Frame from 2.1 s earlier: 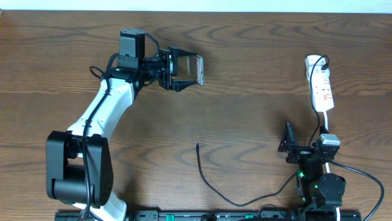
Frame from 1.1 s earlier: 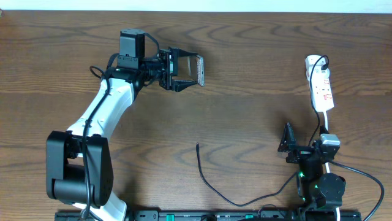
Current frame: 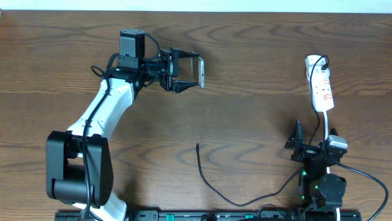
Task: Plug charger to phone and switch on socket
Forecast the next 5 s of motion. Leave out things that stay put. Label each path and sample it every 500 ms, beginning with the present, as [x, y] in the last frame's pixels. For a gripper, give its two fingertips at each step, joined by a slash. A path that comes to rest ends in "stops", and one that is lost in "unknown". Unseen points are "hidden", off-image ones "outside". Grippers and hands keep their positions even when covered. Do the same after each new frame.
Galaxy smartphone: [198, 71] [198, 70] [196, 69] [201, 76] [207, 86] [216, 93] [224, 100] [229, 92] [234, 79] [229, 67] [216, 60]
robot's left gripper: [197, 80]/[198, 57] [197, 79]/[198, 57] [195, 78]/[197, 56] [192, 85]/[196, 64] [202, 92]/[209, 73] [215, 101]/[225, 82] [222, 105]/[233, 88] [218, 105]/[233, 82] [205, 81]/[217, 58] [193, 61]/[199, 40] [192, 54]/[197, 32]
robot's right gripper: [298, 122]/[330, 129] [284, 124]/[313, 126] [267, 109]/[292, 108] [240, 89]/[256, 91] [214, 97]/[233, 97] [215, 96]/[236, 97] [225, 95]/[229, 95] [227, 96]/[227, 96] [239, 83]/[239, 83] [237, 66]/[237, 66] [223, 58]/[223, 58]

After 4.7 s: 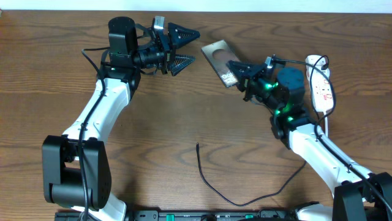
Galaxy smartphone: [223, 63] [211, 58] [202, 62] [198, 64] [198, 64] [178, 58] [153, 52] [130, 61] [121, 64] [118, 65] [118, 66]
robot's left gripper: [194, 56]/[198, 34] [192, 53]/[196, 30] [195, 53]/[200, 30] [197, 49]/[200, 33] [198, 42]/[199, 41] [198, 42]/[199, 41] [147, 30]/[147, 29] [131, 37]/[131, 37] [116, 39]/[115, 38] stops
robot's right gripper: [228, 63]/[228, 64] [217, 60]/[217, 61] [204, 64]/[204, 65] [203, 65]/[203, 65] [203, 65]/[203, 65] [205, 52]/[199, 76] [209, 54]/[206, 75] [193, 91]/[205, 107] [197, 126]/[223, 135] [187, 140]/[215, 145] [184, 151]/[212, 153]

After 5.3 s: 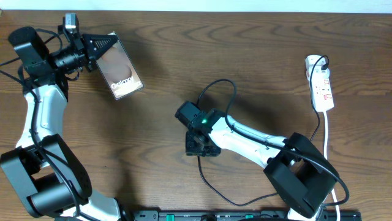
Galaxy smartphone: [118, 66] [118, 66] [120, 66] [125, 64] [143, 57] [161, 50] [169, 46] stops
black charger cable: [285, 184] [285, 184] [281, 175] [278, 167] [276, 163] [273, 159] [271, 156] [269, 153] stops
robot's left gripper: [116, 39]/[116, 39] [116, 39]/[116, 39] [116, 39]/[116, 39] [127, 40]/[127, 39] [163, 33]/[164, 33] [166, 21]/[166, 21] [165, 16]/[165, 16] stops
robot's right gripper: [191, 152]/[204, 152] [198, 153]/[198, 153] [188, 139]/[188, 139] [200, 103]/[200, 103] [198, 103]/[198, 103] [196, 95]/[196, 95] [195, 91]/[195, 91] [190, 89]/[190, 89] [189, 89]/[189, 89] [188, 86]/[188, 86] [188, 85]/[188, 85]

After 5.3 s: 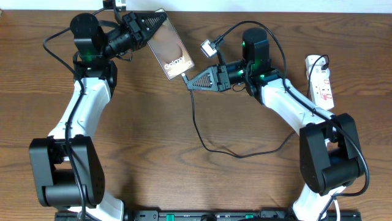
Galaxy smartphone: [168, 44] [169, 45] [170, 46] [170, 47] [171, 48] [172, 48] [170, 48] [161, 46] [152, 45] [135, 46] [128, 52]
black charger cable: [269, 152] [269, 152] [269, 152] [269, 152] [269, 152] [269, 152] [269, 152] [269, 152] [268, 152] [273, 158] [290, 176]
robot's left gripper: [165, 16]/[165, 15] [167, 17]/[167, 16] [169, 19]/[169, 18] [169, 20]/[169, 19] [169, 19]/[169, 19] [170, 20]/[170, 19] [172, 20]/[172, 20] [172, 20]/[172, 19] [155, 17]/[155, 17] [117, 15]/[117, 15] [125, 24]/[125, 23]
robot's right gripper: [188, 85]/[188, 85] [188, 86]/[188, 86] [188, 88]/[188, 88] [189, 88]/[189, 88] [188, 87]/[188, 87] [187, 85]/[187, 85] [188, 84]/[188, 84] [187, 83]/[187, 83] [187, 80]/[187, 80] [190, 88]/[190, 88] [228, 106]/[228, 106]

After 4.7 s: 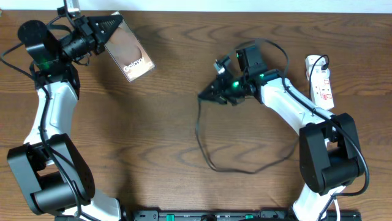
Galaxy smartphone: [127, 47] [130, 53] [135, 56] [135, 56] [135, 56] [135, 56] [135, 56] [135, 56] [135, 55] [136, 50] [137, 41]
black charger cable: [276, 163] [292, 177] [296, 182] [296, 182] [296, 182] [293, 179] [288, 175] [283, 172] [278, 168] [267, 159] [263, 152]
robot's left gripper: [121, 19]/[121, 18] [128, 26]/[128, 26] [136, 28]/[136, 27] [136, 28]/[136, 27] [136, 28]/[136, 27] [136, 28]/[136, 27] [136, 28]/[136, 28] [136, 28]/[136, 28] [135, 27]/[135, 26] [133, 20]/[133, 19] [133, 10]/[133, 10]
robot's right gripper: [201, 98]/[201, 98] [242, 110]/[242, 110] [230, 107]/[257, 116] [228, 116]/[250, 127] [232, 114]/[245, 122] [236, 116]/[242, 118] [239, 117]/[239, 117] [212, 106]/[212, 106] [190, 106]/[190, 106] [175, 101]/[175, 101] [173, 94]/[173, 94]

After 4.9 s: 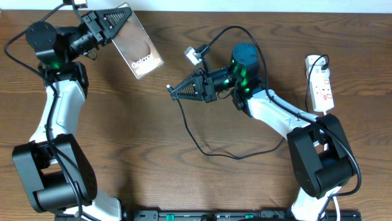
Galaxy smartphone: [135, 41] [145, 40] [149, 40] [149, 42] [151, 42] stops
black charger cable: [263, 153] [262, 149] [260, 147] stops
robot's left gripper: [130, 10]/[130, 10] [143, 9]/[143, 9] [143, 9]/[143, 8] [145, 12]/[145, 11] [145, 11]/[144, 11] [148, 12]/[148, 11] [149, 12]/[149, 12] [145, 13]/[145, 12] [147, 13]/[147, 12] stops
robot's right gripper: [173, 95]/[173, 95] [172, 90]/[172, 90] [171, 85]/[171, 85] stops

